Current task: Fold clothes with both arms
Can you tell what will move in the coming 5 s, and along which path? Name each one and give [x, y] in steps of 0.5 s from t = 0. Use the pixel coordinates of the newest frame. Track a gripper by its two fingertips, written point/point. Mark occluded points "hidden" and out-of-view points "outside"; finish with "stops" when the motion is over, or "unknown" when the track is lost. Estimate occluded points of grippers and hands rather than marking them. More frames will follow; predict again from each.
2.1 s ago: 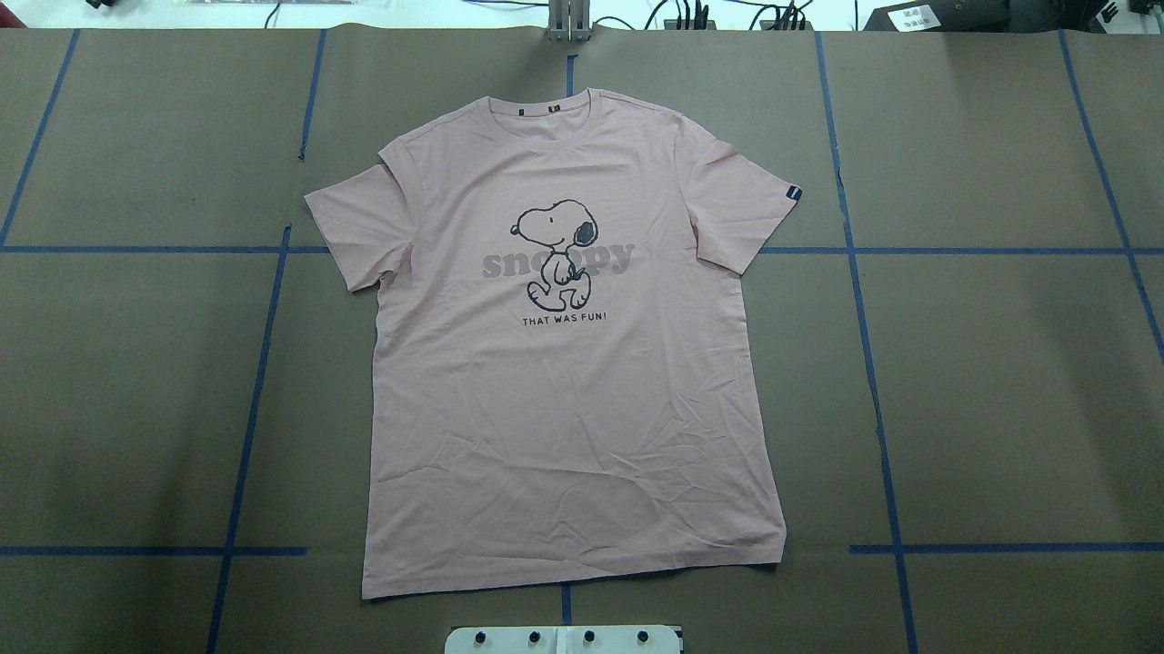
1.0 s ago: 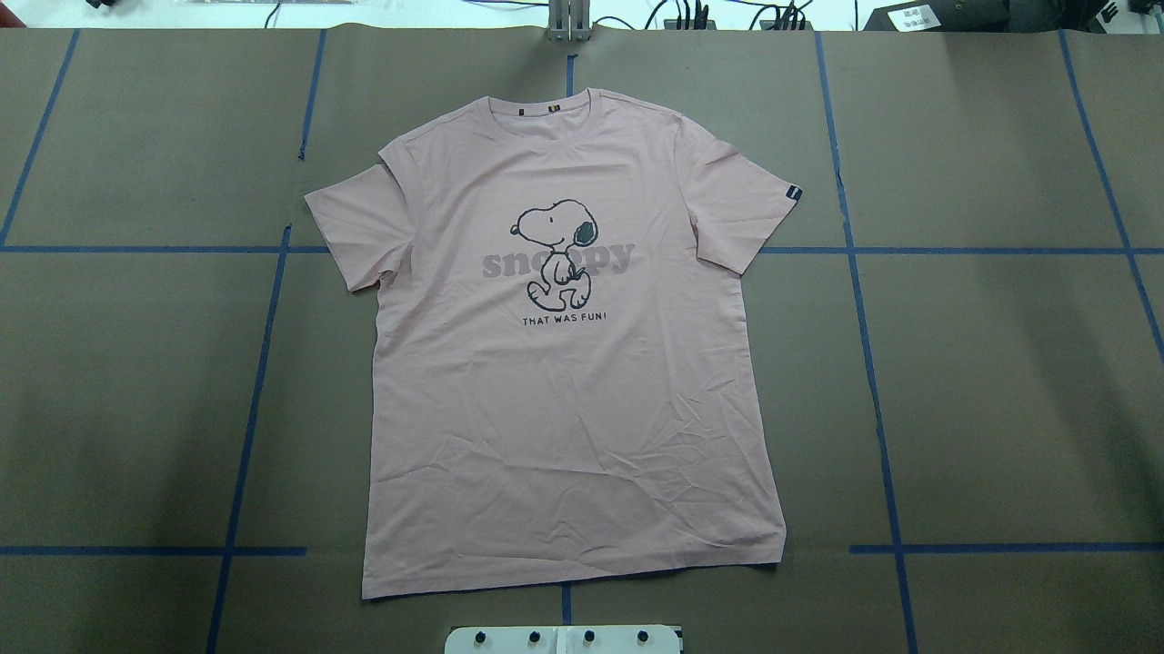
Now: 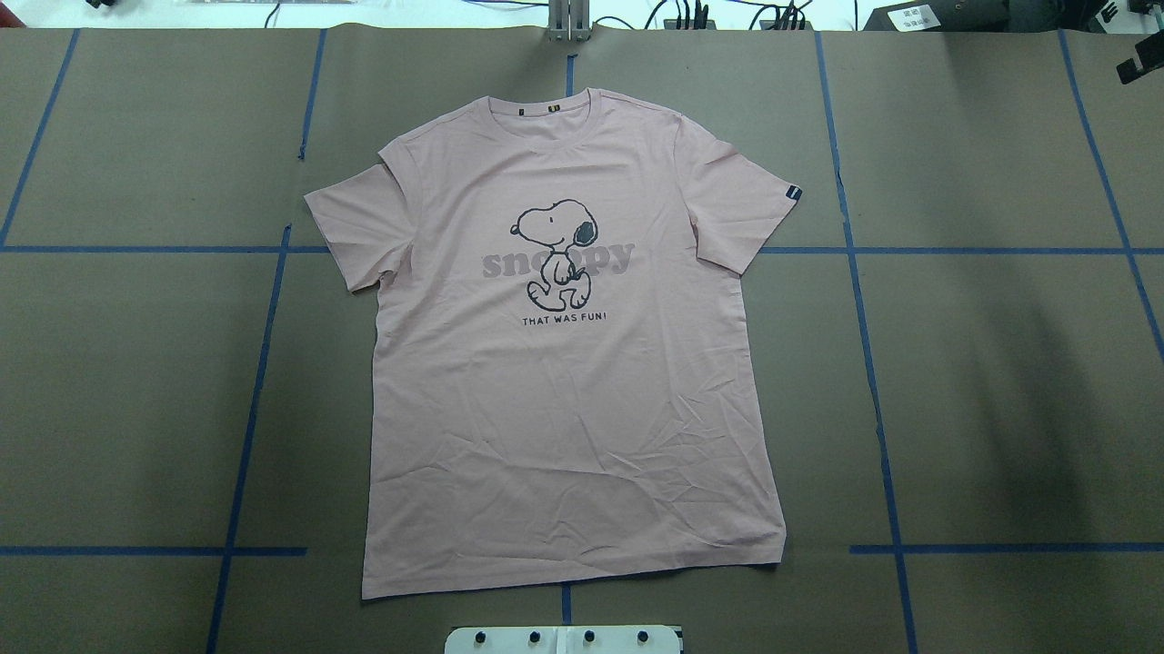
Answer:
robot's left gripper: outside outside outside/[51, 38] stops
robot's right gripper: [1122, 81]/outside [977, 66]/[1043, 54] [830, 118]/[891, 113] [772, 174]/[823, 171] [776, 192]/[813, 190] [777, 193]/[808, 192] [779, 194]/[807, 194] [785, 195]/[795, 195] [758, 174]/[759, 174] [680, 170]/[682, 170] [645, 182]/[648, 182]

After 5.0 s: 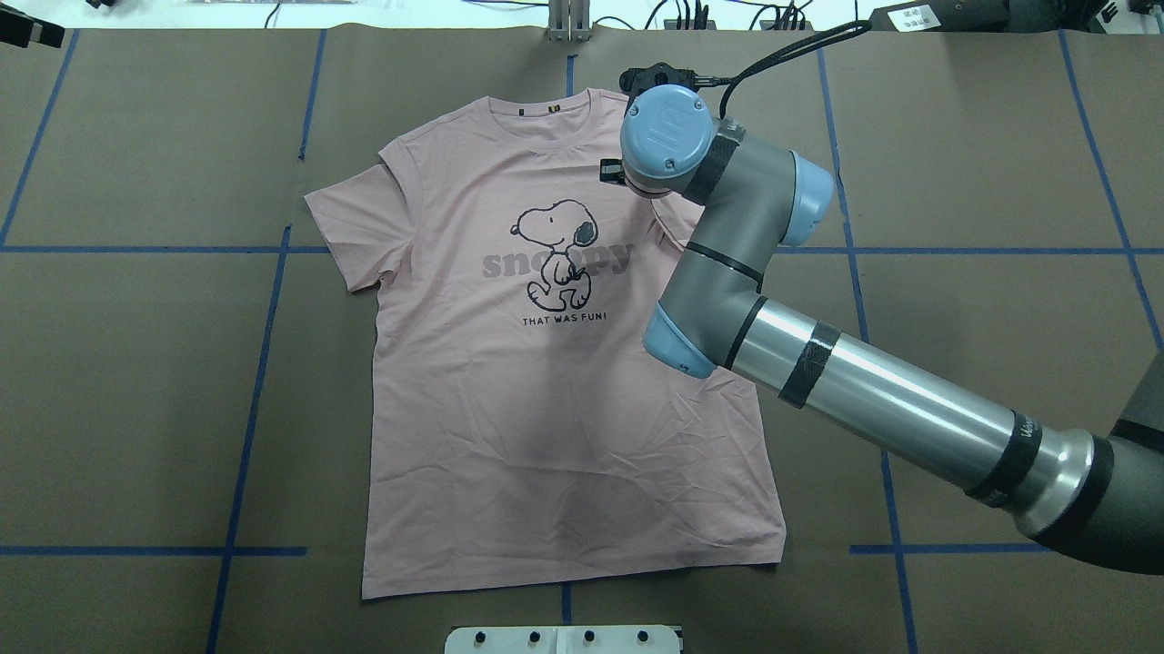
robot's left gripper: [0, 1]/[60, 37] [33, 27]/[90, 61] [130, 93]/[189, 109] [241, 160]/[286, 162] [274, 182]/[310, 183] [285, 184]/[317, 185] [300, 197]/[329, 198] [320, 200]/[323, 200] [340, 188]/[341, 188] [398, 161]/[399, 161] [464, 170]/[464, 170]
robot's right gripper: [647, 182]/[649, 182] [618, 159]/[666, 158] [719, 89]/[786, 81] [868, 75]/[929, 61] stops

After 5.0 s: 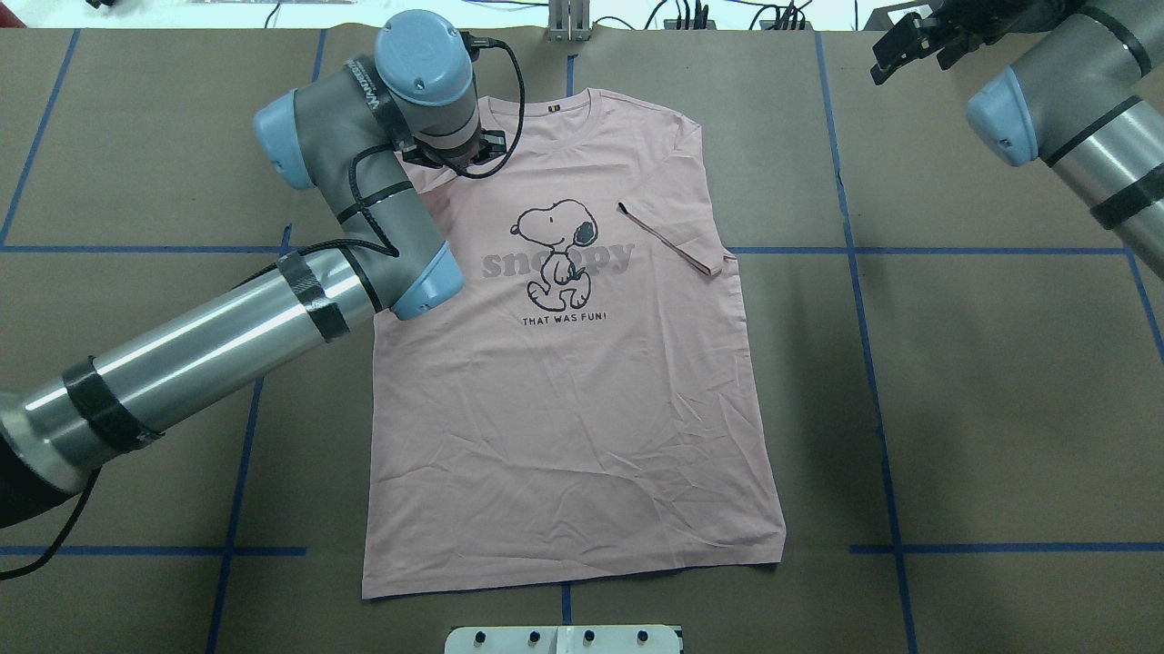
robot's left gripper: [460, 168]/[461, 168] [459, 177]/[486, 176] [420, 183]/[484, 188] [360, 237]/[427, 242] [345, 380]/[415, 377] [357, 549]/[418, 537] [347, 595]/[398, 584] [352, 594]/[395, 584] [356, 580]/[387, 572] [357, 578]/[387, 570] [371, 577]/[391, 572]
robot's right gripper: [875, 80]/[937, 66] [873, 81]/[934, 67] [859, 82]/[923, 73] [780, 181]/[849, 188] [777, 383]/[843, 397] [750, 509]/[814, 523] [741, 530]/[806, 544] stops

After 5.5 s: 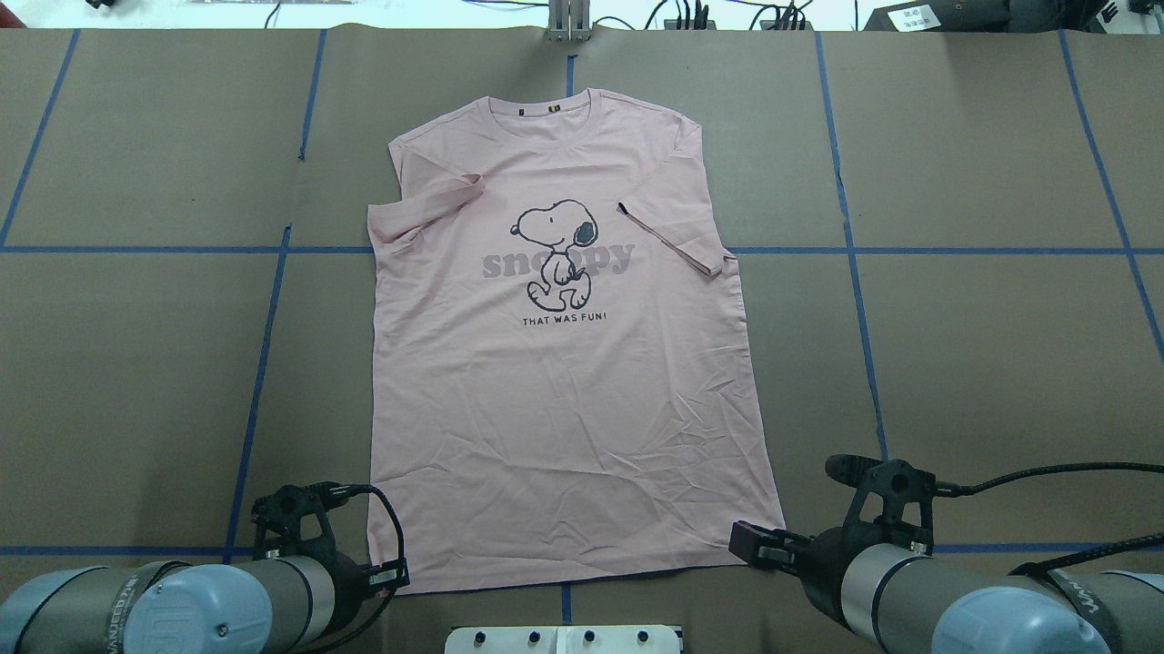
pink Snoopy T-shirt: [566, 354] [566, 354] [566, 354] [566, 354] [566, 354] [566, 354] [566, 354] [562, 359] [554, 372] [546, 384] [540, 368]
robot's left gripper: [377, 576]/[389, 573] [376, 576]/[389, 573] [378, 576]/[379, 576] [383, 577]/[384, 577] [386, 575]/[388, 575] [386, 575]/[388, 574] [386, 574]/[388, 574] [388, 575]/[389, 575] [382, 567]/[383, 567] [326, 536]/[328, 536] [337, 441]/[339, 441]
robot's right gripper: [740, 531]/[805, 544] [739, 531]/[805, 545] [739, 534]/[804, 547] [732, 537]/[784, 548] [740, 537]/[789, 546] [746, 538]/[788, 546] [752, 539]/[780, 544] [765, 539]/[766, 539] [770, 528]/[771, 528] [785, 525]/[786, 525] [751, 458]/[752, 458]

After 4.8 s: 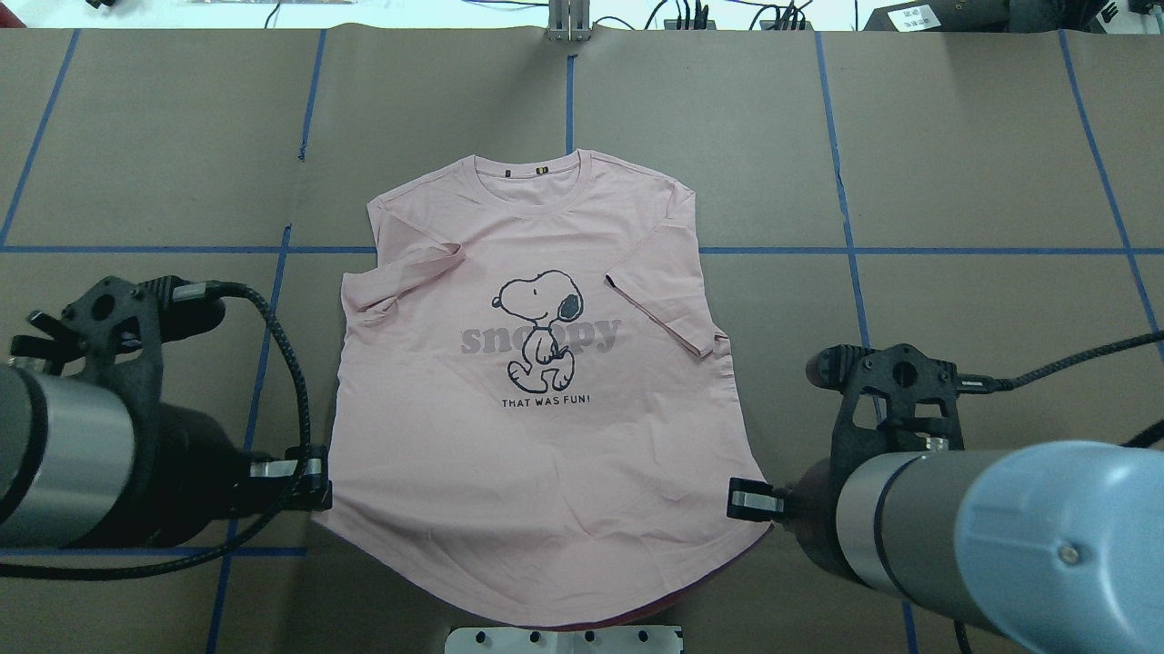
pink Snoopy T-shirt: [540, 392] [540, 325] [535, 300] [529, 280] stops
robot's left gripper: [324, 491]/[326, 491] [346, 332]/[348, 332] [323, 215]/[324, 215] [334, 169]/[336, 169] [336, 162]/[338, 162] [297, 150]/[355, 160] [280, 230]/[343, 236] [326, 339]/[368, 336] [338, 367]/[380, 365] [333, 371]/[373, 369] [343, 372]/[366, 371]
robot's right gripper: [768, 502]/[769, 502] [720, 355]/[721, 355] [714, 238]/[714, 238] [688, 180]/[689, 180] [683, 165]/[685, 165] [668, 138]/[719, 138] [668, 131]/[733, 129] [670, 132]/[735, 130] [671, 132]/[737, 131] [676, 135]/[741, 134] [680, 138]/[745, 136]

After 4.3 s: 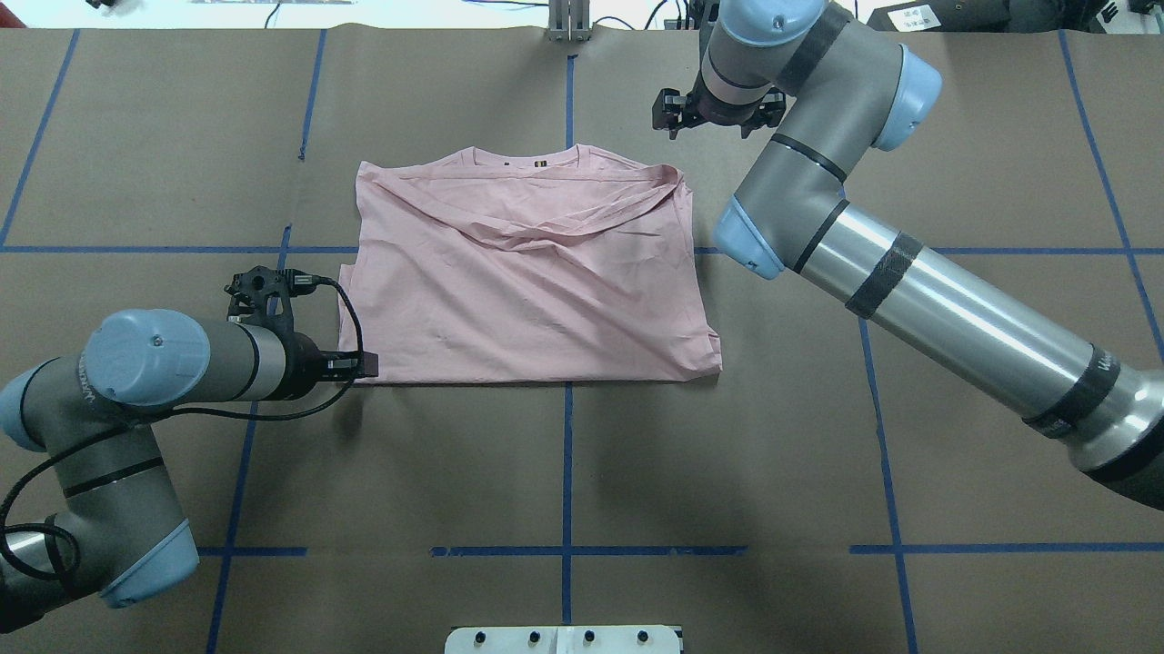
pink Snoopy T-shirt: [527, 273] [527, 273] [527, 273] [524, 274] [486, 265] [454, 230] [437, 214] [422, 200] stops
robot's left gripper: [335, 370]/[376, 368] [334, 371]/[371, 369] [349, 373]/[364, 373] [345, 374]/[346, 374] [280, 284]/[281, 284] [273, 139]/[274, 140] [270, 79]/[276, 81] [208, 58]/[266, 80] stops
robot's right gripper: [674, 134]/[739, 133] [677, 136]/[743, 135] [686, 141]/[751, 140] [688, 143]/[754, 142] [688, 143]/[754, 142] [687, 144]/[752, 144] [682, 143]/[747, 142] [622, 168]/[684, 181] [552, 218]/[601, 233] [540, 254]/[582, 266] [539, 263]/[578, 274]

